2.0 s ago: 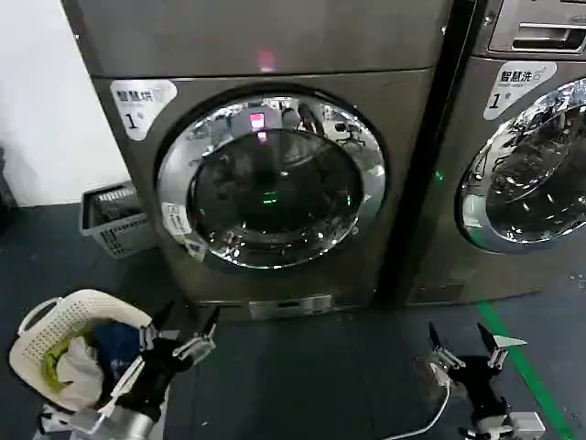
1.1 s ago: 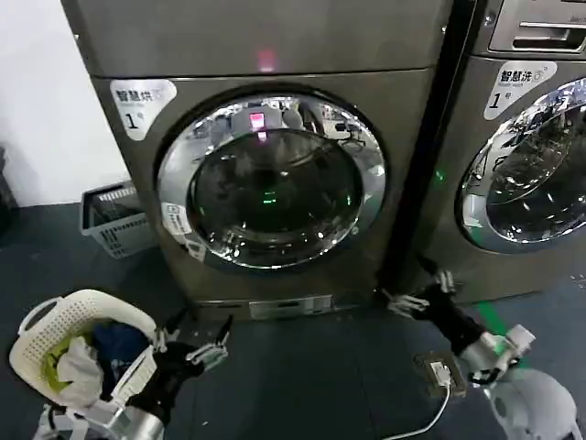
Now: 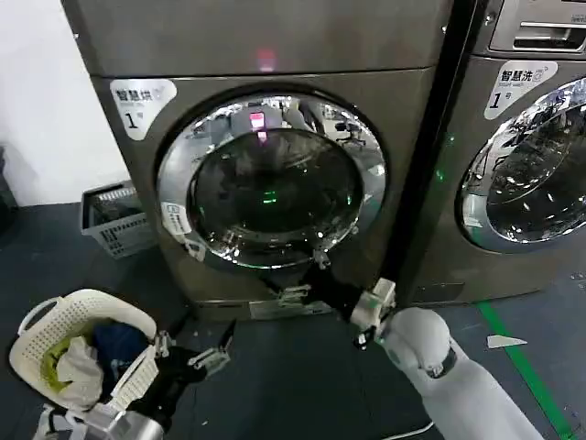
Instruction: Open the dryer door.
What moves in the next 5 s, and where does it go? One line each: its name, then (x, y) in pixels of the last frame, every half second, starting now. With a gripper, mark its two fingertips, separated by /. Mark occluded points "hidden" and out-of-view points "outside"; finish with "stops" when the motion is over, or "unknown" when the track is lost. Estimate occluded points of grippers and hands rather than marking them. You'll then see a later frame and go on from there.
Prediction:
robot's right gripper: (246, 259)/(271, 231) (225, 254)/(251, 227) (211, 254)/(236, 227) (195, 249)/(221, 222) (187, 248)/(213, 221) (180, 243)/(206, 217) (178, 239)/(203, 214) (171, 237)/(196, 213) (167, 236)/(192, 211) (162, 232)/(187, 208) (155, 233)/(180, 209)

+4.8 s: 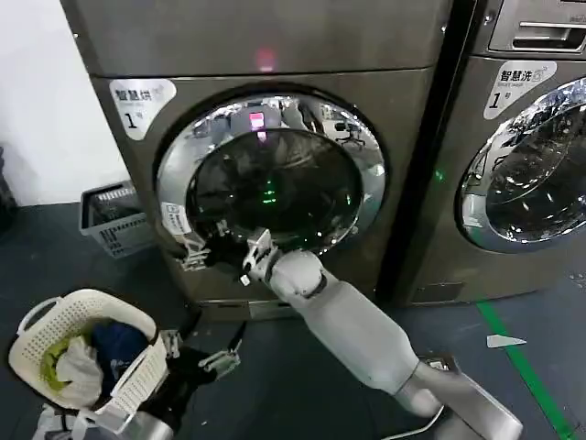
round glass dryer door: (271, 181) (269, 182) (268, 188) (267, 194) (266, 203) (267, 210) (270, 218) (277, 230) (286, 239) (296, 248) (303, 253)
robot's left gripper: (212, 295)/(248, 303) (212, 294)/(248, 303) (209, 292)/(245, 301) (194, 294)/(231, 303) (136, 280)/(176, 285) (105, 262)/(147, 265) (110, 246)/(150, 250) (133, 234)/(168, 238) (148, 223)/(178, 229) (190, 221)/(215, 232) (240, 231)/(262, 246)
robot's right gripper: (159, 232)/(184, 208) (150, 238)/(175, 213) (144, 253)/(165, 225) (143, 269)/(160, 237) (156, 301)/(166, 264) (168, 320)/(171, 278) (183, 339)/(182, 294) (209, 366)/(201, 318) (232, 388)/(219, 336) (260, 415)/(242, 359) (313, 385)/(301, 334)

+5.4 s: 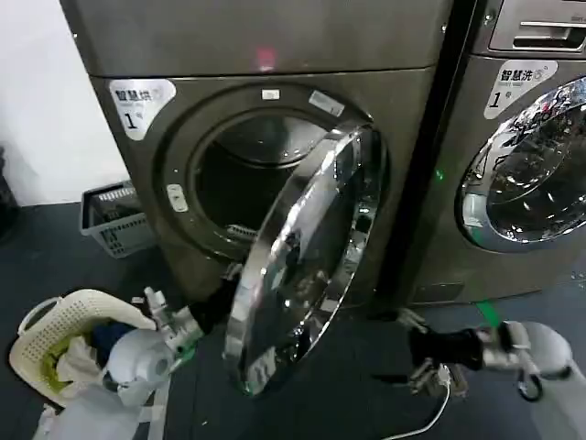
round glass dryer door: (304, 254) (342, 280) (389, 280) (437, 280) (485, 280) (489, 261) (491, 246) (491, 236) stops
robot's left gripper: (272, 240)/(293, 258) (306, 254)/(327, 277) (348, 274)/(370, 304) (402, 297)/(424, 335) (452, 313)/(476, 355) (483, 297)/(511, 337) (519, 284)/(551, 325) (508, 263)/(540, 301) (495, 255)/(526, 291) (473, 241)/(503, 276) (417, 241)/(439, 279)
robot's right gripper: (364, 363)/(360, 315) (472, 306)/(493, 272) outside outside stops

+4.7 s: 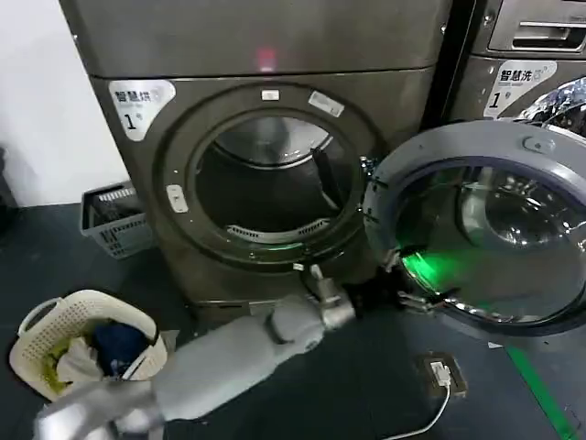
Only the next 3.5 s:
robot's left gripper: (451, 240)/(479, 276) (377, 250)/(393, 287) (256, 274)/(264, 307) (166, 299)/(172, 332) (106, 315)/(110, 349) (74, 314)/(75, 350) (68, 312)/(69, 348) unknown

